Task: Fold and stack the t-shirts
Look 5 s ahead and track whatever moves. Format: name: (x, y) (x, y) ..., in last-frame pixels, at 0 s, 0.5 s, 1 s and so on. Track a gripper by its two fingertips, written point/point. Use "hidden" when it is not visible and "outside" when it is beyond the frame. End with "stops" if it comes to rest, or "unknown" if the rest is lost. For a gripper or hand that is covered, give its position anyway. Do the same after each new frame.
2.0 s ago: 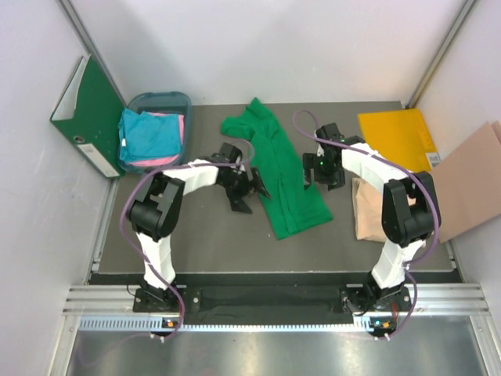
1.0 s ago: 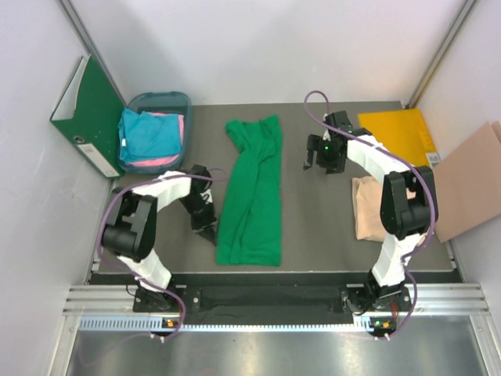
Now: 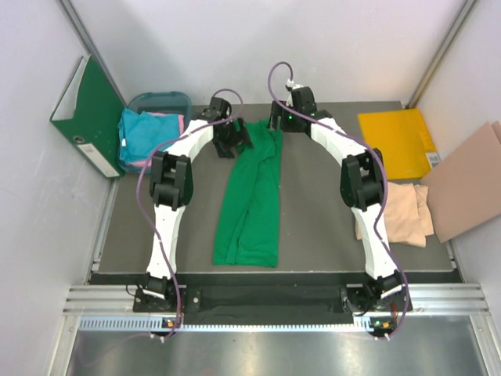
green t-shirt: (251, 193) (251, 193) (250, 191) (249, 188) (250, 186) (250, 186) (250, 186) (251, 180) (252, 167) (254, 161) (254, 161)
robot's left gripper: (234, 157)/(252, 147) (232, 141)/(245, 130) (239, 123)/(248, 113) (223, 135)/(240, 122) (205, 204)/(225, 191) (208, 252)/(222, 241) (218, 258)/(219, 258) (217, 239)/(217, 239) (224, 199)/(224, 199) (228, 172)/(246, 159) (220, 186)/(240, 176)
robot's right gripper: (267, 128)/(285, 129) (269, 136)/(278, 137) (274, 141)/(274, 141) (273, 135)/(292, 136) (284, 166)/(306, 168) (263, 239)/(284, 240) (263, 257)/(268, 258) (271, 249)/(272, 249) (272, 211)/(272, 211) (275, 178)/(275, 178) (278, 159)/(299, 164)

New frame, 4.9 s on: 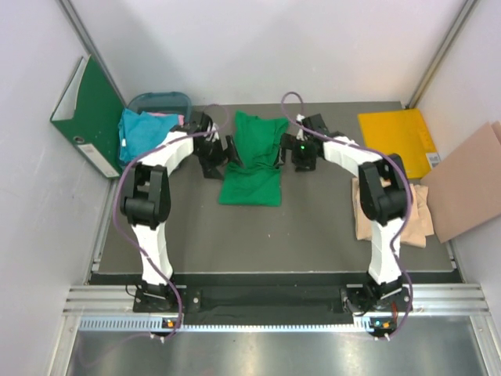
green t-shirt: (254, 161) (254, 161) (254, 162) (254, 163) (252, 167) (252, 167) (253, 164) (251, 163) (251, 163) (252, 164) (257, 180)
robot's left gripper: (225, 178)/(244, 167) (214, 209)/(234, 200) (226, 198)/(231, 195) (227, 200)/(227, 200) (225, 206)/(225, 206) (236, 170)/(236, 170) (234, 147)/(234, 147) (219, 151)/(236, 137) (214, 178)/(233, 165) (228, 171)/(239, 162) (240, 177)/(240, 177)
robot's right gripper: (274, 166)/(294, 170) (278, 181)/(297, 187) (266, 198)/(270, 199) (272, 203)/(272, 203) (278, 210)/(279, 210) (277, 165)/(277, 165) (275, 148)/(277, 148) (268, 143)/(286, 148) (274, 156)/(293, 159) (251, 160)/(269, 162) (265, 179)/(266, 179)

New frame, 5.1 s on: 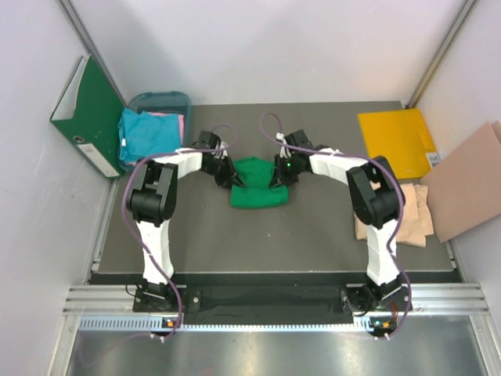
green t-shirt: (258, 184) (272, 202) (276, 207) stops
beige folded t-shirt: (392, 211) (392, 211) (392, 211) (392, 211) (390, 211) (361, 204) (353, 204) stops
robot's left gripper: (244, 188)/(245, 188) (250, 218)/(270, 209) (242, 181)/(265, 177) (247, 188)/(269, 184) (246, 189)/(268, 186) (245, 189)/(268, 186) (236, 212)/(257, 209) (257, 218)/(257, 218) (255, 218)/(255, 218) (255, 217)/(255, 217) (244, 213)/(265, 204)
robot's right gripper: (272, 188)/(273, 188) (285, 209)/(297, 209) (310, 194)/(337, 191) (347, 211)/(369, 205) (366, 214)/(367, 213) (331, 203)/(331, 202) (307, 203)/(333, 195) (290, 208)/(314, 206) (285, 209)/(306, 210) (281, 209)/(297, 208) (284, 209)/(285, 208)

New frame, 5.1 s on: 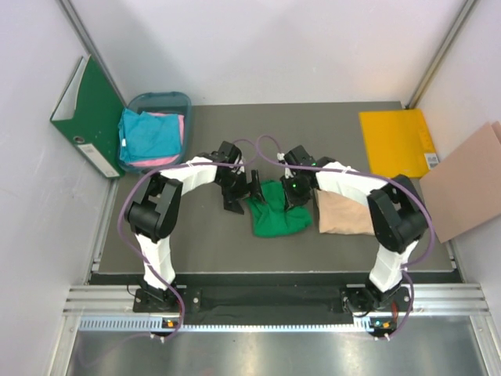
green t-shirt: (278, 208) (310, 204) (344, 203) (350, 204) stops
robot's left gripper: (244, 212)/(264, 204) (241, 210)/(262, 201) (241, 210)/(262, 202) (241, 210)/(262, 202) (248, 208)/(269, 201) (310, 191)/(310, 191) (347, 196)/(347, 196) (330, 222)/(330, 222) (318, 227)/(318, 227) (272, 204)/(272, 204) (242, 189)/(243, 188)
robot's right gripper: (288, 208)/(290, 208) (314, 196)/(317, 195) (362, 200)/(364, 200) (368, 206)/(371, 206) (367, 182)/(398, 187) (361, 197)/(361, 197) (355, 196)/(355, 196) (364, 181)/(364, 181) (371, 187)/(371, 187) (348, 161)/(348, 161) (306, 206)/(306, 206)

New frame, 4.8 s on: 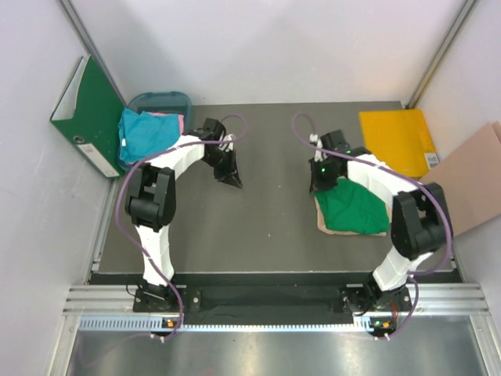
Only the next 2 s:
green t-shirt: (352, 205) (356, 206) (373, 206) (387, 206) (399, 207)
beige folded t-shirt: (353, 204) (356, 204) (372, 205) (385, 206) (397, 207)
robot's left gripper: (243, 187)/(243, 187) (231, 192)/(252, 186) stops
robot's right gripper: (311, 191)/(311, 191) (310, 211)/(310, 211) (322, 211)/(322, 211) (364, 210)/(364, 210) (346, 202)/(370, 203)

